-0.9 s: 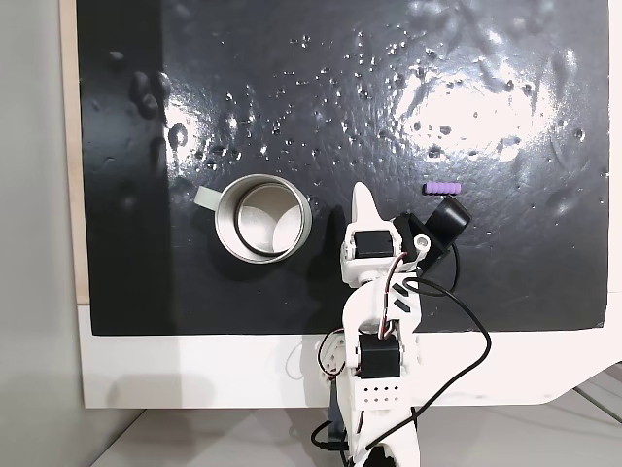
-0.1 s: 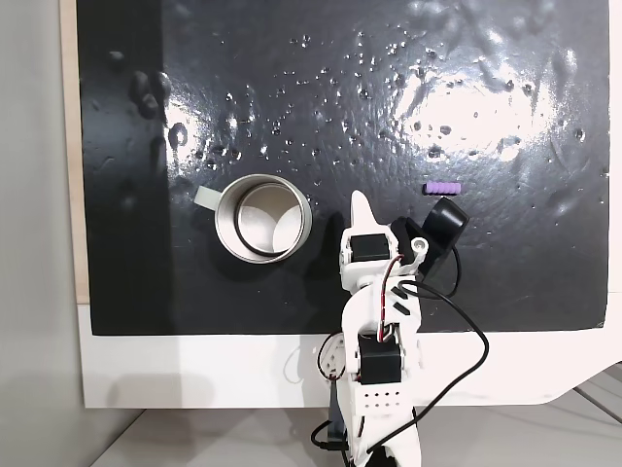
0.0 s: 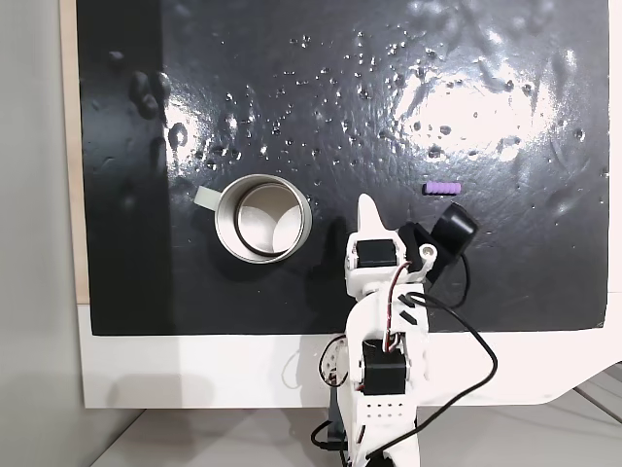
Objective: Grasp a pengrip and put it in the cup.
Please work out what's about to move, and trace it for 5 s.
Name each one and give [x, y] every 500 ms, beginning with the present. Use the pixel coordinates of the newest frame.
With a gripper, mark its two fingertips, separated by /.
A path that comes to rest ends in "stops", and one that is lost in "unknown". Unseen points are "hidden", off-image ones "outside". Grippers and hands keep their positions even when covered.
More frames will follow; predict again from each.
purple pen grip: [443, 188] [443, 188] [443, 188] [443, 188] [443, 188] [443, 190] [446, 190] [465, 189] [448, 179] hidden hidden
gripper: [374, 200]/[374, 200] [423, 220]/[423, 220] [463, 220]/[469, 181] [461, 215]/[465, 173] [454, 214]/[457, 176] [449, 201]/[449, 171] [444, 201]/[444, 200] [467, 201]/[467, 200] [464, 187]/[465, 185] [345, 179]/[344, 177] [252, 223]/[251, 222]

